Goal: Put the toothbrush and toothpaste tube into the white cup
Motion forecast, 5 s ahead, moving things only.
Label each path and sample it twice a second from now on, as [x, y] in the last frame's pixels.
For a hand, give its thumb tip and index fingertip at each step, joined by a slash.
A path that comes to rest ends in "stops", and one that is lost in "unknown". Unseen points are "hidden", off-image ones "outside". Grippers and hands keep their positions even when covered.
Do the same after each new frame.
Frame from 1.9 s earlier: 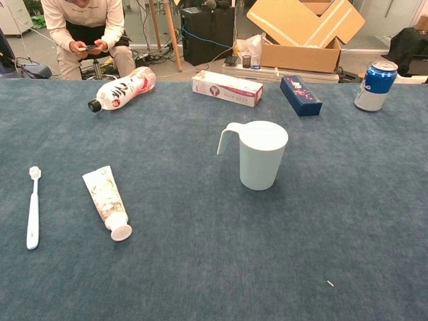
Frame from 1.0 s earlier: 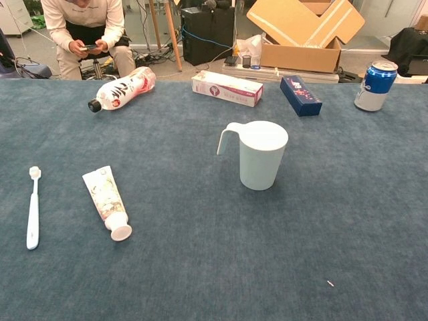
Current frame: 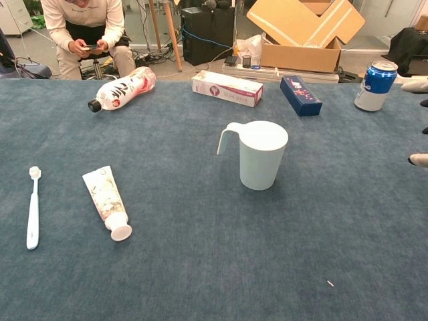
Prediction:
white cup with handle: [259, 154] [259, 154] [259, 154] [259, 154] [259, 154] [259, 154] [259, 154] [259, 154] [258, 154] [255, 154] [250, 155]
right robot hand: [409, 159]/[403, 87] [358, 154]/[360, 98] [336, 171]/[334, 115] [321, 176]/[317, 123] [312, 171]/[312, 124] [306, 172]/[306, 131] [297, 176]/[297, 138] [287, 179]/[286, 142] [277, 181]/[277, 143] [266, 181]/[269, 144] [256, 180]/[262, 144]

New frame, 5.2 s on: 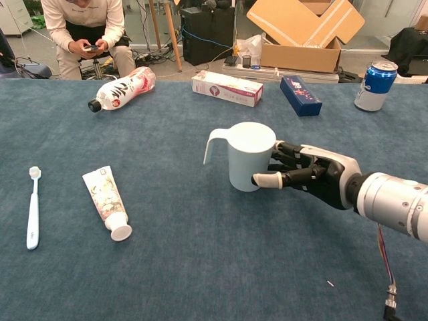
white cup with handle: [247, 155] [238, 156] [226, 155] [215, 154] [204, 154] [195, 153] [189, 153] stops
right robot hand: [253, 179]/[259, 144] [243, 179]/[250, 144] [232, 175]/[238, 143] [219, 172]/[227, 142] [208, 169]/[215, 141] [199, 166]/[207, 139] [193, 162]/[201, 135] [246, 137]/[253, 89] [301, 115]/[304, 49] outside outside

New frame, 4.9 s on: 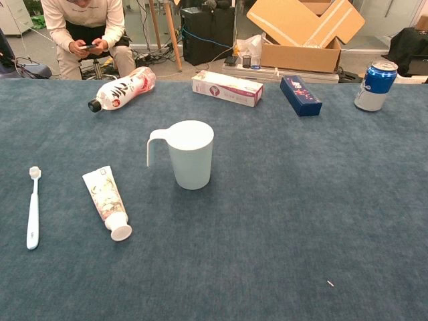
light blue toothbrush: [34, 209] [34, 209] [34, 209] [34, 209] [34, 209] [33, 209] [29, 210] [32, 203] [36, 199] stops
left robot hand: outside [0, 201]/[23, 129] [16, 211]/[44, 141] [36, 213]/[61, 144] [43, 216]/[67, 148] [44, 223]/[70, 155] [31, 227]/[60, 159] [16, 222]/[44, 154] [2, 212]/[28, 146] [10, 202]/[30, 142] [28, 202]/[33, 163]

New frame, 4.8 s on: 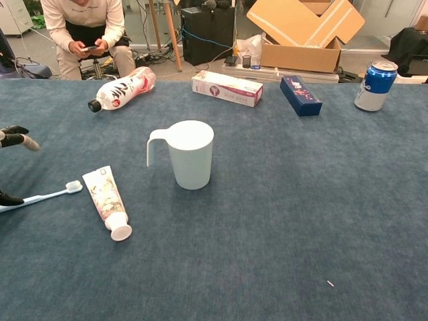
light blue toothbrush: [35, 199] [35, 199] [35, 199] [35, 199] [35, 199] [33, 201] [33, 201] [32, 201] [31, 199] [23, 165] [49, 114]
left robot hand: [23, 201]/[37, 148] [35, 202]/[26, 184] [41, 203]/[35, 189] [36, 195]/[35, 194] [36, 200]/[40, 193] [34, 204]/[35, 197] [31, 207]/[33, 199] [30, 207]/[31, 199] [29, 205]/[29, 197] [22, 171]/[20, 163] [53, 117]/[51, 110]

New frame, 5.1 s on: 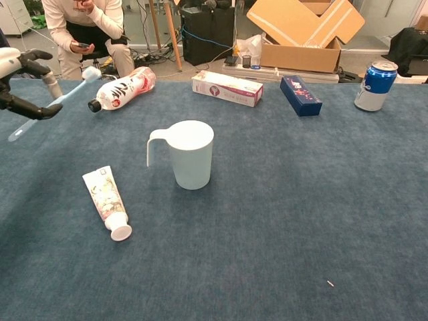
light blue toothbrush: [56, 104] [126, 67] [160, 60] [190, 63] [208, 71] [210, 97] [208, 124] [207, 136] stops
left robot hand: [62, 106]/[59, 99] [129, 69]/[126, 64] [163, 62]/[159, 57] [192, 64]/[188, 60] [211, 73]/[206, 68] [216, 95]/[211, 90] [215, 114]/[211, 109] [210, 113]/[207, 106] [173, 109]/[174, 88] [134, 146]/[135, 89] [134, 185]/[137, 121]

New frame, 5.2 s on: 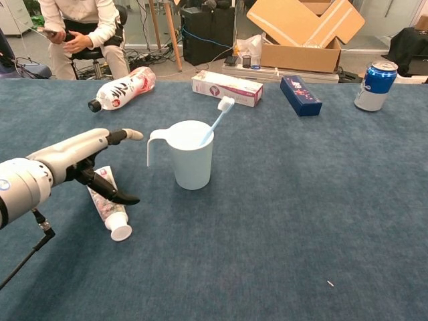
floral toothpaste tube: [108, 202] [108, 202] [104, 205] [89, 201] [76, 194] [70, 189] stops
left robot hand: [138, 200]/[142, 137] [140, 213]/[144, 150] [127, 224]/[134, 161] [100, 219]/[110, 154] [70, 212]/[81, 148] [53, 204]/[62, 143] [63, 199]/[69, 151] [81, 197]/[84, 165] [81, 198]/[82, 170] [87, 197]/[84, 175] [90, 197]/[85, 176]

